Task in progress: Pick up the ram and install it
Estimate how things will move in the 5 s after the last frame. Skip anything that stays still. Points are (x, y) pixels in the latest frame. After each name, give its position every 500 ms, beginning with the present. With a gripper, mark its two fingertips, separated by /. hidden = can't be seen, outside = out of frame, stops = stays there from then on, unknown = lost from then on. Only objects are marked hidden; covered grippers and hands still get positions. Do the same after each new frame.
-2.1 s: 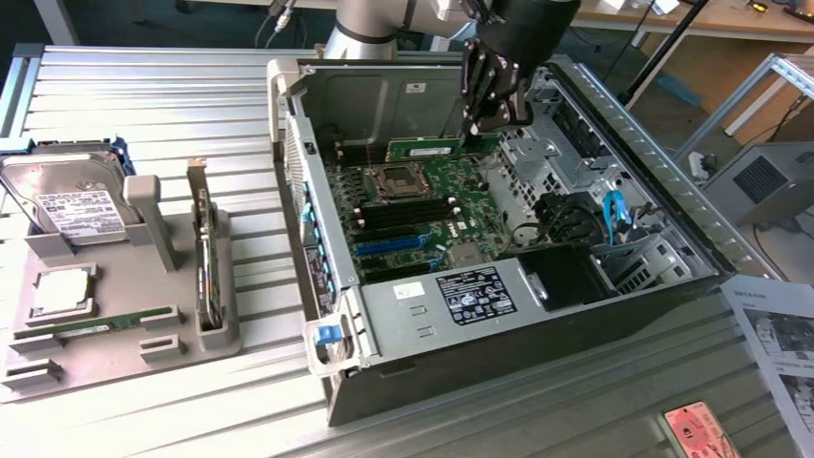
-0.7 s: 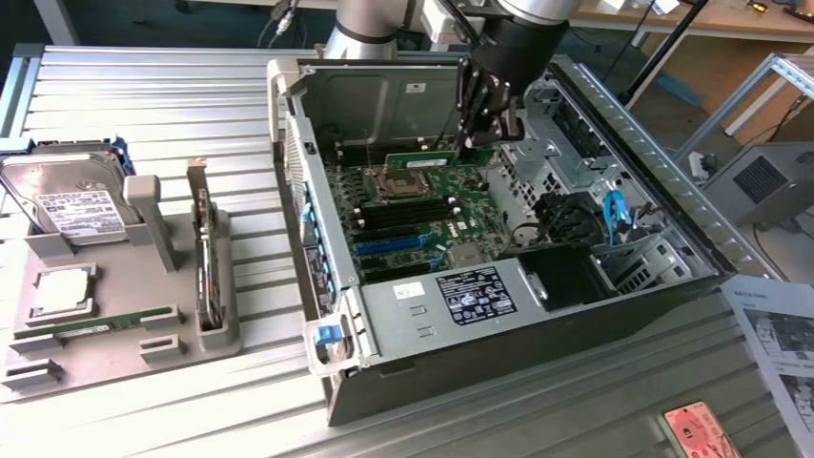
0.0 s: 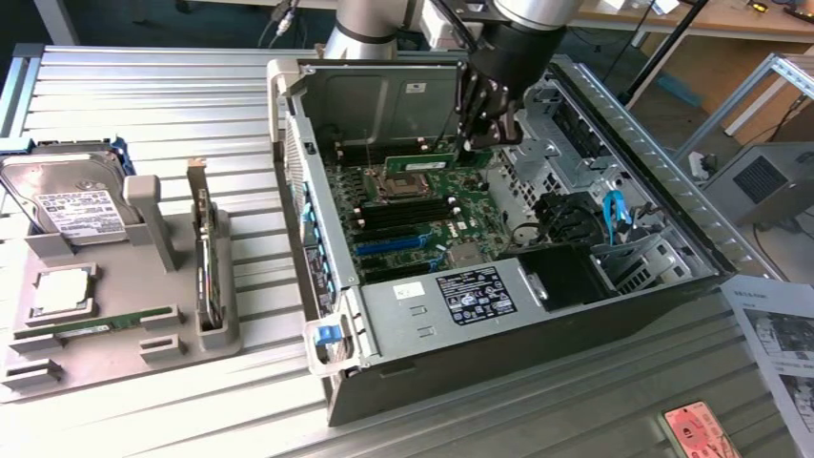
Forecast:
green RAM stick: (425, 163) (424, 165) (423, 170) (422, 174) (421, 177) (420, 180) (418, 183) (417, 186) stops
gripper: (461, 156)/(461, 157) (460, 158)/(460, 160) (458, 163)/(458, 164) (456, 167)/(457, 168) (455, 170)/(456, 171) (454, 172)/(455, 174) (453, 175)/(454, 177) (452, 178)/(453, 179) stops

